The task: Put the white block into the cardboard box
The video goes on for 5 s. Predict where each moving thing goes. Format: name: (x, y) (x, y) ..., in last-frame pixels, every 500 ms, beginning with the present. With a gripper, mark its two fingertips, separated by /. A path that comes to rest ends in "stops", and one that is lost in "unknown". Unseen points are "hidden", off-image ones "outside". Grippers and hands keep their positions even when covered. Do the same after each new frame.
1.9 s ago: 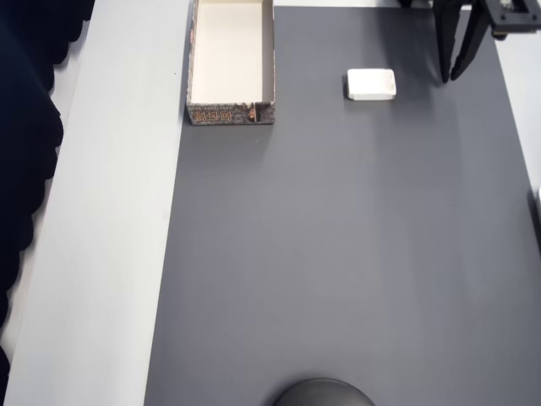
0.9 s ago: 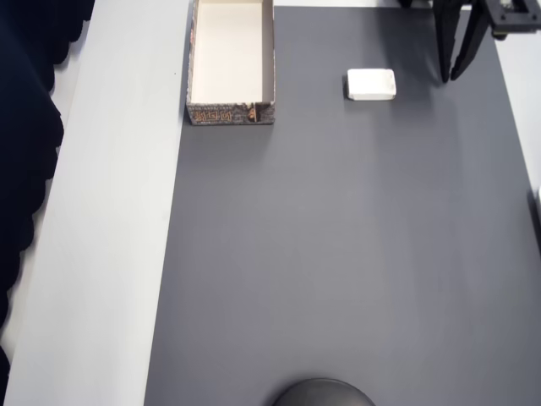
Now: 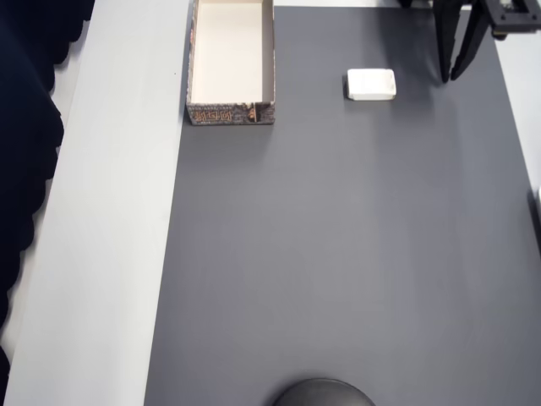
black robot gripper: (445, 81)/(453, 79) (446, 77)/(454, 75) (437, 61)/(445, 58) (416, 51)/(424, 49) (395, 47)/(403, 46) (374, 51)/(383, 51) (365, 64)/(373, 63) (367, 73)/(374, 71) (367, 80)/(372, 75) (374, 76)/(376, 71) (379, 75)/(378, 69)

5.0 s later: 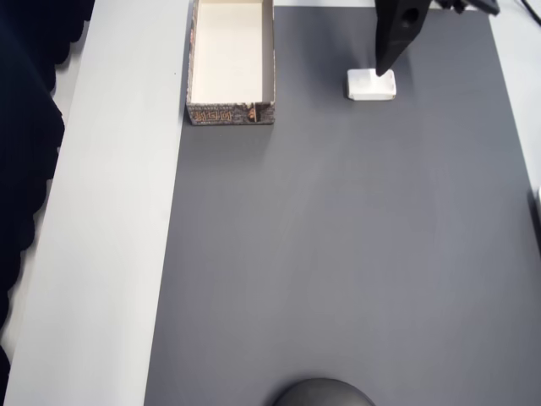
black robot gripper: (379, 75)/(378, 69) (379, 75)/(378, 69) (376, 80)/(375, 66) (374, 88)/(371, 65) (371, 97)/(368, 64) (370, 100)/(366, 64) (371, 98)/(367, 61) (372, 97)/(368, 59) (373, 100)/(369, 61) (373, 103)/(368, 63) (371, 105)/(368, 67)

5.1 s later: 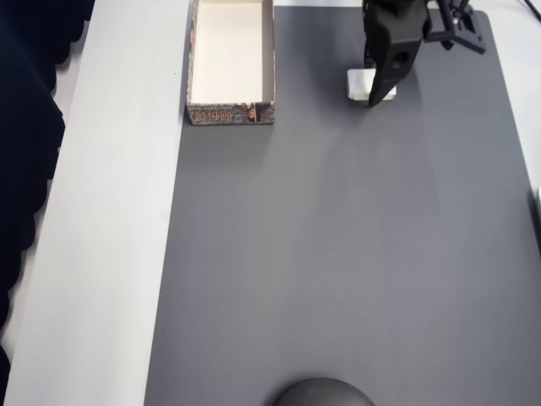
white block: (371, 85) (373, 89) (373, 89) (374, 88) (377, 70) (372, 53) (367, 47) (370, 50) (353, 51) (319, 31) (282, 9)
black robot gripper: (371, 106)/(368, 68) (371, 107)/(369, 76) (371, 105)/(369, 76) (372, 103)/(371, 74) (376, 85)/(374, 56) (369, 68)/(373, 41) (361, 60)/(374, 36) (354, 55)/(381, 43) (338, 50)/(368, 48) (304, 27)/(335, 33) (267, 3)/(296, 9)

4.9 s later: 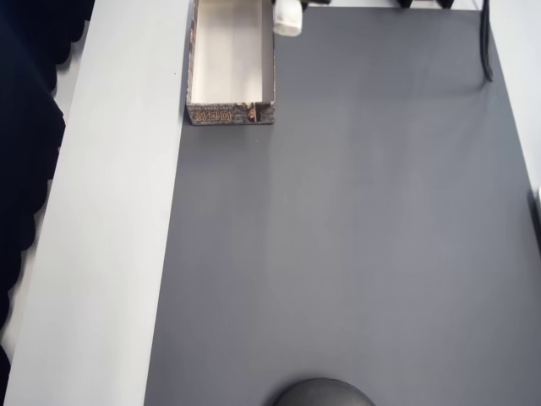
white block: (289, 10) (263, 6) (243, 19) (233, 32) (230, 47) (230, 56) (229, 55) (228, 54) (225, 60) stops
black robot gripper: (274, 4)/(303, 10) (249, 1)/(277, 7) (229, 15)/(256, 20) (219, 28)/(246, 33) (216, 44)/(243, 48) (217, 55)/(243, 57) (217, 54)/(243, 56) (215, 52)/(242, 54) (214, 52)/(245, 53) (213, 47)/(247, 50) (221, 3)/(251, 19)

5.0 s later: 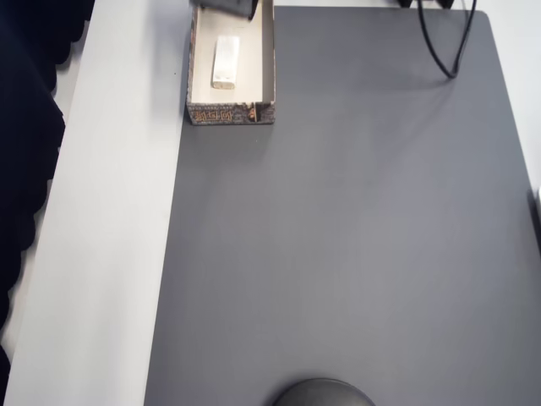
black robot gripper: (221, 3)/(251, 19) outside outside (471, 5)/(483, 2) (480, 13)/(490, 9) (471, 39)/(479, 35) (460, 66)/(467, 63) (454, 75)/(462, 72) (448, 80)/(455, 77) stops

